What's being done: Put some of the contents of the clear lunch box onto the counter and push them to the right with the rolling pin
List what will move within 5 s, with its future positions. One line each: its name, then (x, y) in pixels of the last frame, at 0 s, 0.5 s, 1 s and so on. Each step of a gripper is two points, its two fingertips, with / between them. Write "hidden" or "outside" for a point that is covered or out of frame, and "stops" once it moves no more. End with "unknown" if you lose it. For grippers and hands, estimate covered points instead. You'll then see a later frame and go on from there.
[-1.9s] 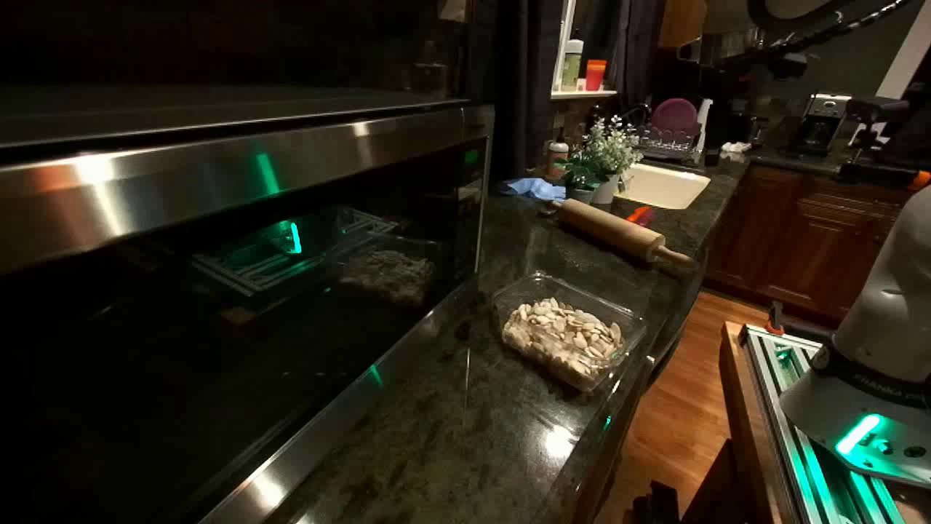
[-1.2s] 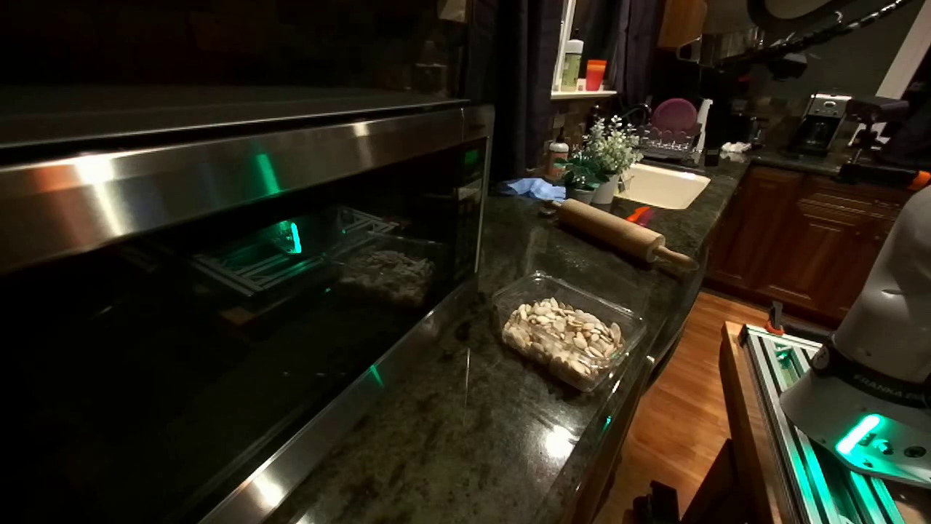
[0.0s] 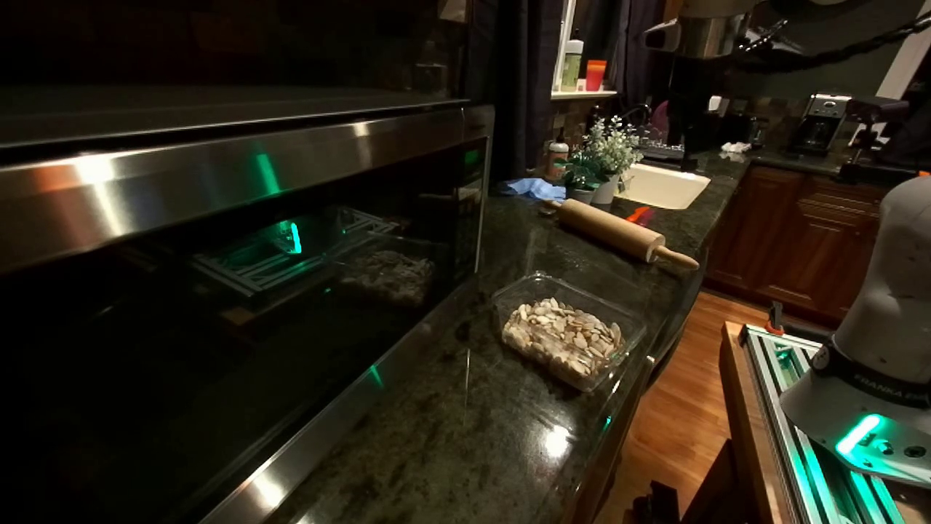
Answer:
gripper: (673, 144)/(687, 168) (669, 170)/(699, 187) (675, 176)/(709, 193) (667, 179)/(717, 203) (643, 201)/(706, 230) (639, 201)/(702, 230) (587, 227)/(643, 262) (569, 272)/(621, 307) (555, 308)/(606, 343) (548, 316)/(595, 350) (551, 324)/(583, 347)

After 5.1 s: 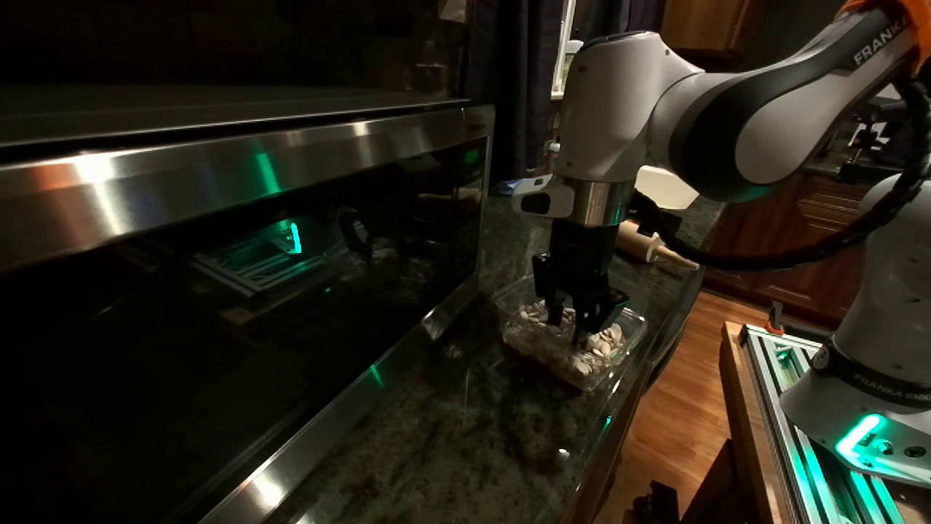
pinch of sliced almonds: (566, 336) (565, 337) (570, 323) (585, 288) (589, 265) (592, 244) (585, 252) (573, 265) stops
gripper: (553, 327)/(578, 345) (561, 332)/(569, 338) (565, 319)/(572, 325) (580, 283)/(587, 288) (583, 246)/(588, 250) (591, 242)/(593, 245) (585, 251)/(584, 254) (575, 264)/(573, 266) (577, 267)/(574, 270) (583, 261)/(574, 269) (600, 242)/(579, 260)

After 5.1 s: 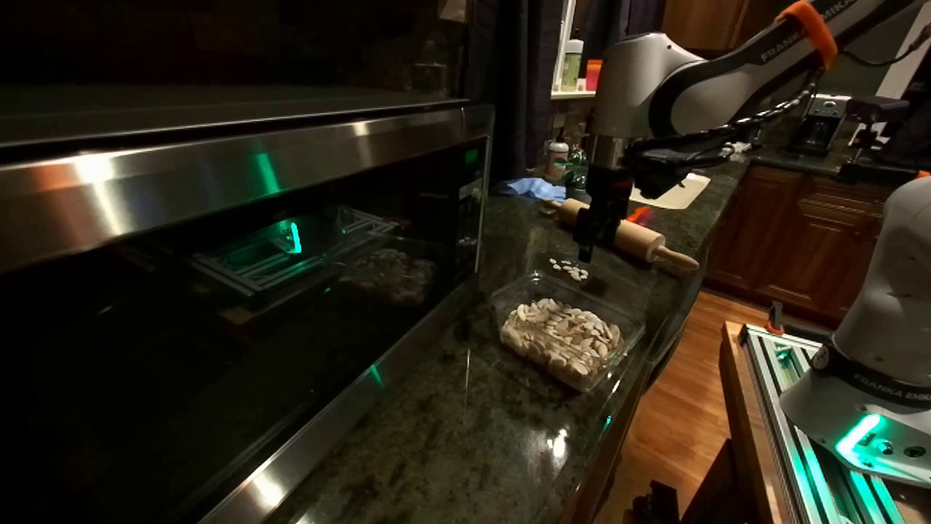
gripper: (606, 243)/(585, 260) (614, 244)/(593, 261) (633, 248)/(606, 261) (656, 250)/(625, 260) (672, 245)/(639, 255) (672, 242)/(641, 252) (676, 237)/(649, 250) (673, 238)/(651, 251) (678, 252)/(661, 265) (677, 263)/(665, 272) (669, 267)/(667, 269)

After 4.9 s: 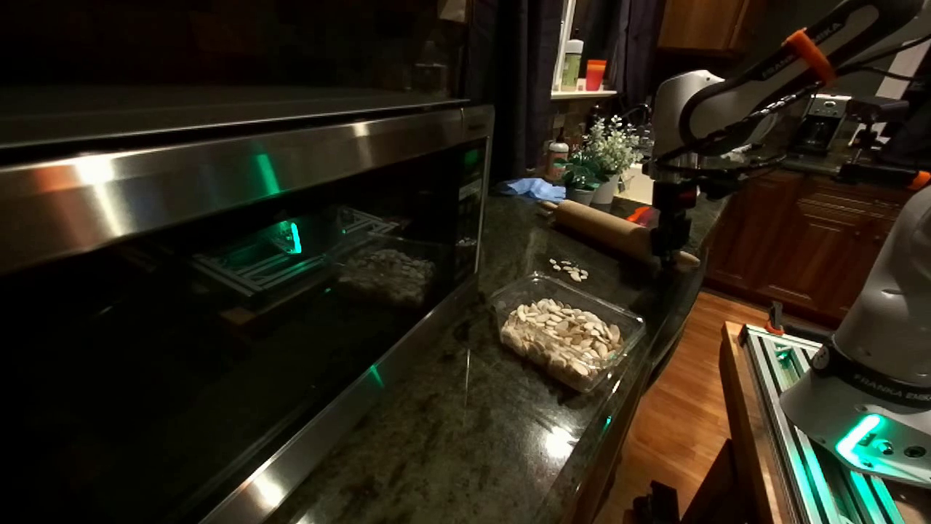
wooden rolling pin: (610, 231) (597, 237) (586, 242) (581, 246) (576, 250) stops
gripper: (671, 267)/(667, 269) (661, 269)/(659, 271) (650, 282)/(648, 283) (638, 302)/(637, 303) (637, 307)/(635, 307) (636, 313)/(635, 314) (640, 315)/(638, 317) (643, 300)/(635, 310) (650, 276)/(628, 296) stops

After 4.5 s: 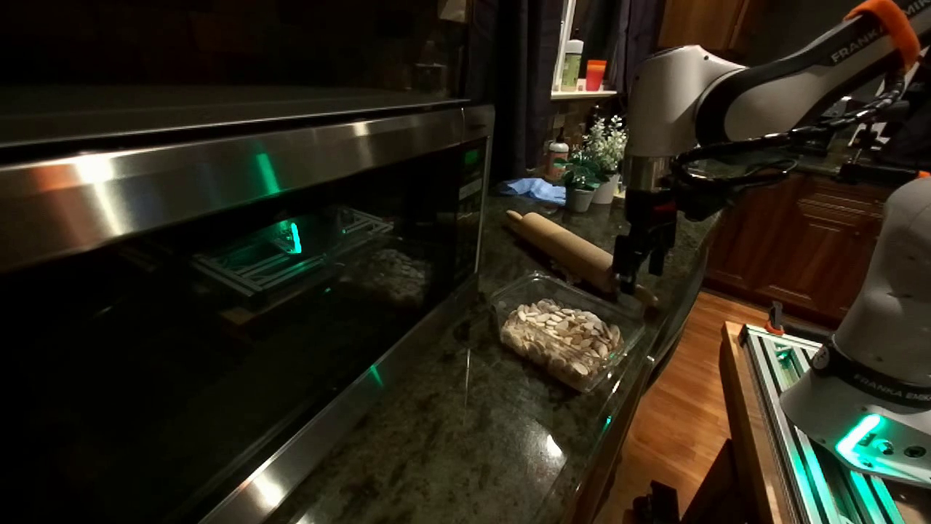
wooden rolling pin: (573, 250) (574, 250) (575, 250) (571, 252) (566, 254) (562, 256) (559, 259) stops
gripper: (654, 273)/(629, 292) (653, 278)/(630, 295) (643, 285)/(628, 296) (637, 290)/(629, 295) (636, 291)/(628, 296) (636, 295)/(629, 302) (634, 294)/(628, 301) (634, 295)/(628, 302) (631, 306)/(627, 313) (629, 309)/(625, 315) (629, 301)/(622, 306)

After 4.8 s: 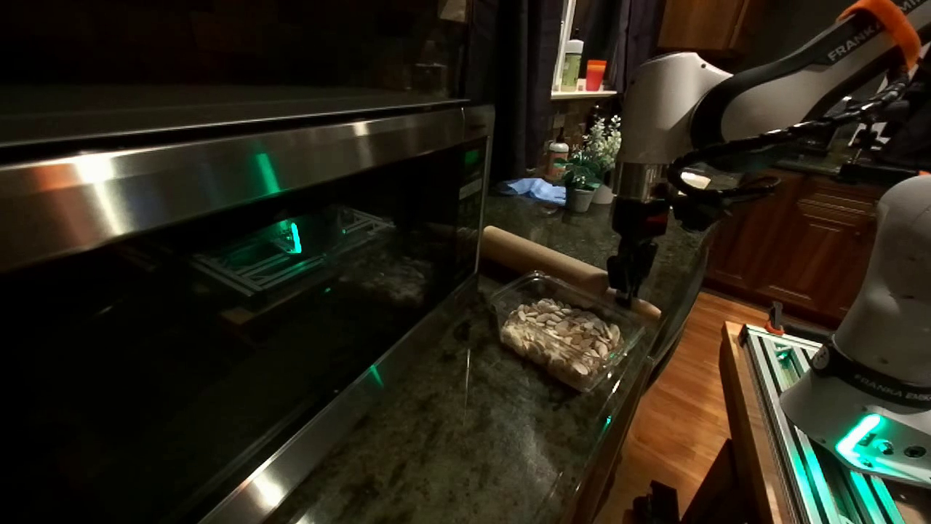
wooden rolling pin: (551, 263) (558, 257) (565, 251) (572, 245) (568, 247) (562, 252) (569, 249) (586, 243) (590, 243) (581, 245) (576, 246)
gripper: (629, 304)/(623, 309) (629, 297)/(622, 301) (631, 289)/(622, 292) (634, 284)/(624, 286) (633, 285)/(624, 288) (631, 290)/(624, 295) (639, 287)/(630, 291) stops

